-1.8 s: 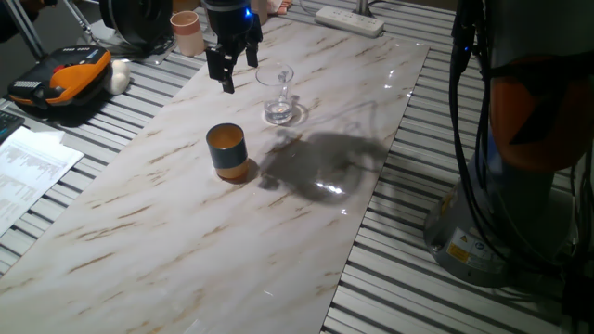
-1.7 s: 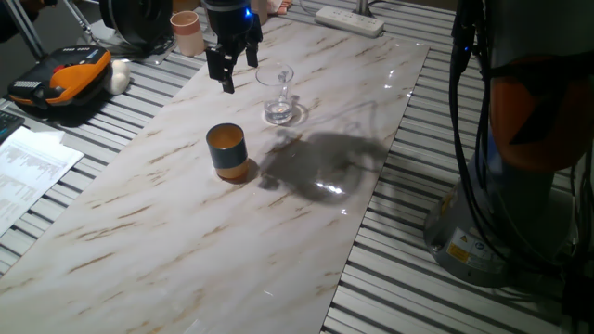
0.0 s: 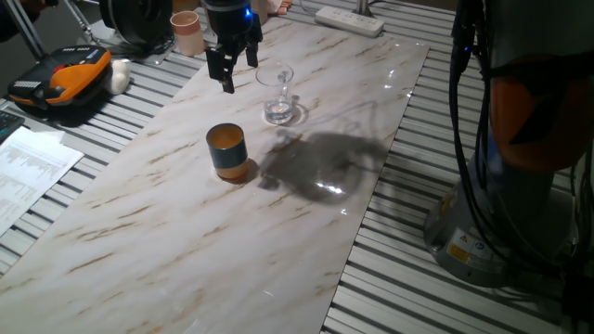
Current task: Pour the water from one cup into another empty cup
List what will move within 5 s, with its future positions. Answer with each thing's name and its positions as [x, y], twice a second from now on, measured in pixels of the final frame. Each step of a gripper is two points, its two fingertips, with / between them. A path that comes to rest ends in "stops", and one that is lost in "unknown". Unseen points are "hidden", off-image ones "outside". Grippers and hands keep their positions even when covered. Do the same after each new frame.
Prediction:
gripper: [229, 90]/[252, 67] [229, 90]/[252, 67] [229, 90]/[252, 67] [232, 89]/[251, 73] [236, 87]/[246, 79] [241, 83]/[241, 83] stops

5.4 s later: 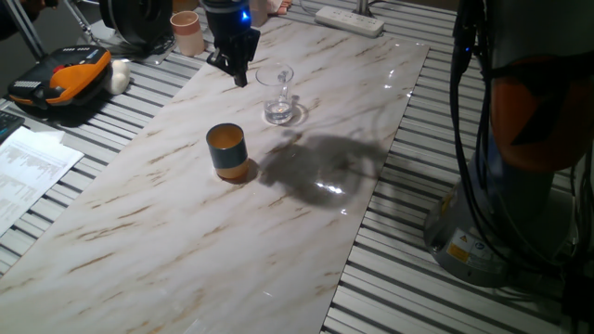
gripper: [241, 84]/[241, 84] [244, 84]/[244, 84] [251, 81]/[251, 81] [260, 72]/[260, 72] [270, 65]/[270, 65] [278, 61]/[278, 61] [280, 62]/[280, 62] [279, 62]/[279, 62] [280, 63]/[280, 63] [278, 63]/[278, 63] [273, 65]/[273, 65]

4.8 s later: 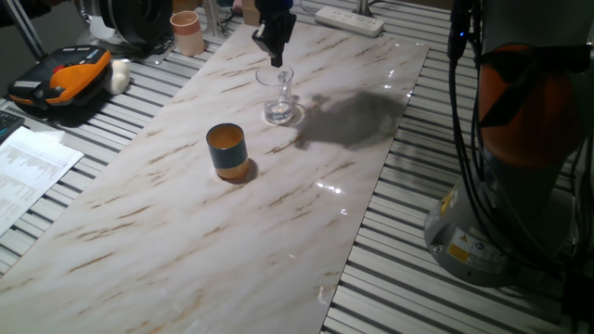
gripper: [277, 65]/[277, 65] [270, 66]/[270, 66] [270, 66]/[270, 66] [270, 65]/[270, 65] [270, 65]/[270, 65] [270, 66]/[270, 66] [270, 65]/[270, 65] [271, 62]/[271, 62] [275, 53]/[275, 53] [281, 53]/[281, 53] [285, 51]/[285, 51]

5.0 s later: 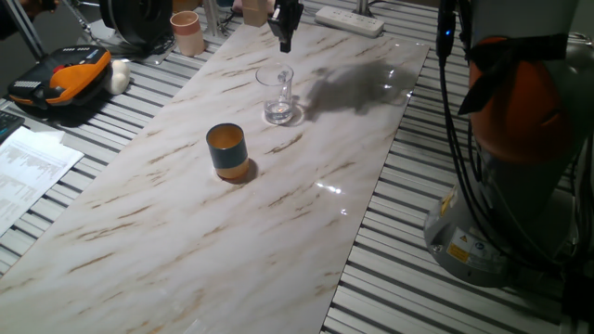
gripper: [285, 51]/[285, 51] [288, 54]/[288, 54] [288, 54]/[288, 54] [287, 57]/[287, 57] [286, 58]/[286, 58] [284, 58]/[284, 58] [283, 59]/[283, 59] stops

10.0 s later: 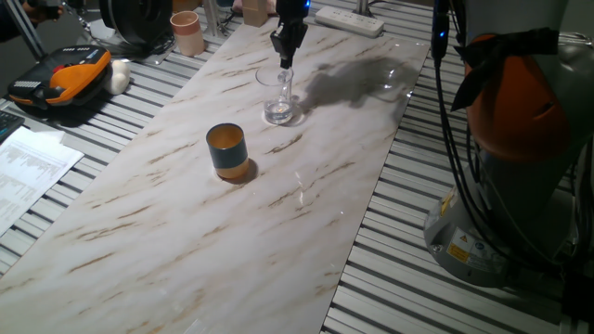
clear glass mug: [277, 92] [278, 93] [278, 90] [276, 85] [270, 81] [265, 79] [264, 83] [263, 84] [263, 89] [263, 94] [264, 96]
gripper: [284, 68]/[286, 67] [285, 68]/[285, 67] [284, 65]/[285, 65] [281, 58]/[282, 58] [276, 54]/[277, 53] [271, 52]/[272, 52] [269, 58]/[270, 57] [268, 58]/[269, 57] [267, 61]/[268, 60] [268, 64]/[269, 64] [270, 71]/[271, 70]

